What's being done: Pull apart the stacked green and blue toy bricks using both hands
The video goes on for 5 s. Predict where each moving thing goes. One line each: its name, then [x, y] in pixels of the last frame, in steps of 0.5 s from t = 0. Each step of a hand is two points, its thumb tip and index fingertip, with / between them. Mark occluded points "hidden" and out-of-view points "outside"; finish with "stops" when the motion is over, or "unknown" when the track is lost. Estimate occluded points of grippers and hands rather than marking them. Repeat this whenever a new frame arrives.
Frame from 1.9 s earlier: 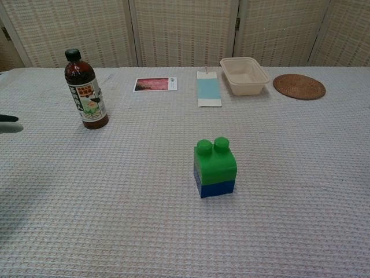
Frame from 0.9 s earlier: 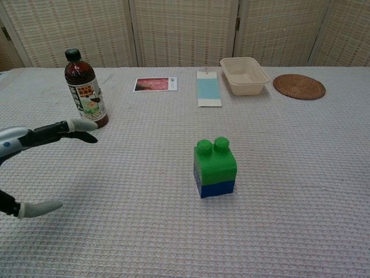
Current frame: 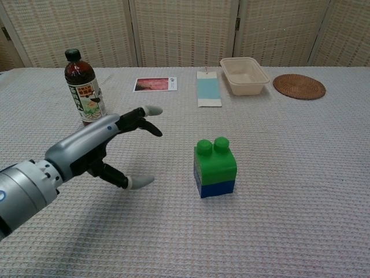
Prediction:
green toy brick: [215, 162] [215, 162] [215, 162] [215, 162] [215, 162] [215, 161] [213, 156] [198, 140] [178, 119] [174, 104] [180, 95]
blue toy brick: [214, 177] [214, 177] [214, 177] [214, 177] [214, 177] [214, 176] [211, 172] [199, 159] [184, 140] [182, 128] [189, 120]
left robot hand: [154, 178]/[162, 111] [178, 177]/[181, 116] [195, 174]/[194, 118] [198, 182]/[196, 123] [207, 182]/[203, 123] [213, 180]/[208, 126] [211, 175]/[206, 133] [197, 161]/[188, 122] [178, 141]/[165, 102] [173, 126]/[160, 88] [179, 117]/[165, 80]
right robot hand: outside outside outside outside outside outside outside outside [353, 129]/[315, 75] [300, 128]/[268, 89] [230, 137]/[204, 103]

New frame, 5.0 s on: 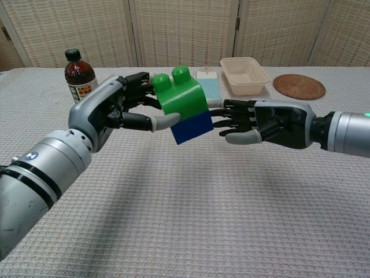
green toy brick: [180, 94] [177, 95] [180, 96] [179, 96] [176, 93] [171, 74] [132, 100] [110, 130] [107, 152] [107, 166] [107, 171]
blue toy brick: [189, 119] [186, 119] [188, 120] [187, 120] [186, 120] [190, 125] [231, 116] [269, 126] [284, 144] [276, 154] [272, 158]
left robot hand: [180, 116]/[165, 79] [176, 116]/[162, 81] [179, 117]/[165, 82] [179, 117]/[165, 82] [175, 114]/[161, 78] [172, 96]/[156, 60] [131, 122]/[120, 81] [106, 151]/[104, 110] [101, 171]/[105, 133] [98, 178]/[109, 126] [52, 174]/[73, 111]
right robot hand: [225, 138]/[200, 104] [202, 130]/[184, 101] [188, 128]/[186, 103] [186, 129]/[186, 103] [184, 130]/[184, 104] [190, 137]/[188, 109] [232, 129]/[228, 97] [272, 141]/[262, 108] [287, 158]/[270, 126] [296, 158]/[265, 119] [342, 140]/[312, 90]

